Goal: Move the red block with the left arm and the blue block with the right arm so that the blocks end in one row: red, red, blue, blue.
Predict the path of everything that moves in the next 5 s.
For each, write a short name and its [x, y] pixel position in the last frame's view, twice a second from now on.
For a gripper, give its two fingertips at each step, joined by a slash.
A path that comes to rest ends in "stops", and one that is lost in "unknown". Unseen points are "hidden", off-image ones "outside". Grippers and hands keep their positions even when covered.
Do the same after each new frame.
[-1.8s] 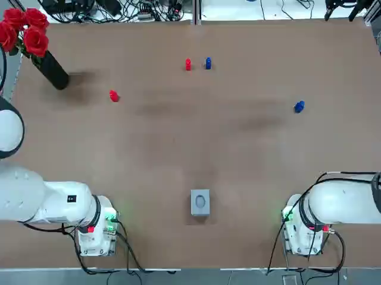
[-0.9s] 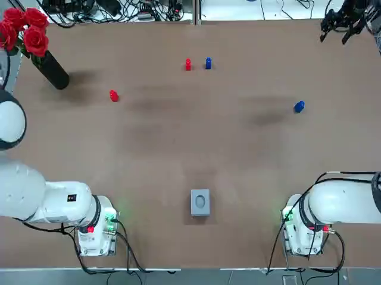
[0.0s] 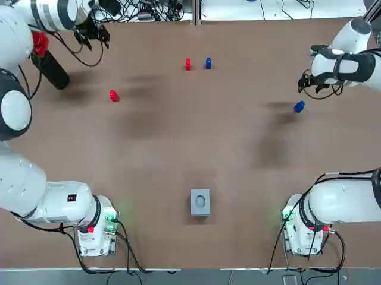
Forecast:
red block: [114, 96] [114, 96] [114, 96] [114, 96] [114, 96] [115, 93] [117, 90] [119, 87] [129, 80] [138, 72] [148, 65]
blue block: [299, 107] [299, 107] [299, 107] [299, 107] [299, 107] [299, 106] [298, 104] [296, 103] [288, 98] [280, 93] [269, 87]
left gripper: [91, 50]/[108, 48] [101, 72]/[116, 71] [105, 83]/[119, 83] [108, 91]/[121, 91] [108, 94]/[119, 93] [110, 92]/[119, 91] [113, 89]/[120, 87] [116, 85]/[121, 84] [126, 78]/[131, 76] [135, 71]/[141, 69] [145, 64]/[150, 62]
right gripper: [299, 92]/[316, 93] [298, 102]/[314, 102] [298, 104]/[311, 105] [297, 105]/[308, 107] [297, 105]/[305, 106] [296, 103]/[303, 105] [296, 101]/[302, 103] [295, 100]/[301, 102] [286, 95]/[292, 97] [278, 90]/[284, 92] [267, 84]/[273, 86]

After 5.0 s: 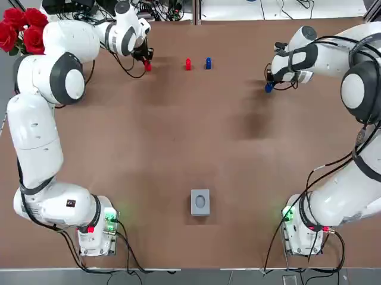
red block: [148, 65] [157, 64] [161, 63] [164, 61] [165, 61] [166, 62] stops
blue block: [269, 87] [260, 83] [254, 80] [248, 76] [241, 73] [236, 70] [231, 68] [228, 67] stops
left gripper: [145, 64]/[150, 62] [154, 62]/[159, 61] [158, 61]/[165, 59] [161, 59]/[167, 58] [162, 58]/[169, 58] [163, 59]/[170, 59] [164, 60]/[170, 60] [160, 56]/[171, 56] [152, 43]/[168, 42] outside outside
right gripper: [267, 84]/[273, 86] [258, 80]/[264, 82] [252, 77]/[258, 79] [245, 73]/[252, 75] [239, 70]/[246, 71] [234, 68]/[240, 69] [229, 65]/[235, 66] [227, 64]/[232, 66] stops

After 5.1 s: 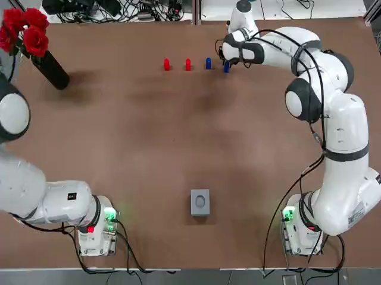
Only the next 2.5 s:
right gripper: [223, 65]/[230, 66] [220, 62]/[233, 66] [233, 38]/[248, 45] [279, 19]/[298, 25] [311, 13]/[334, 17] [335, 15]/[359, 17]

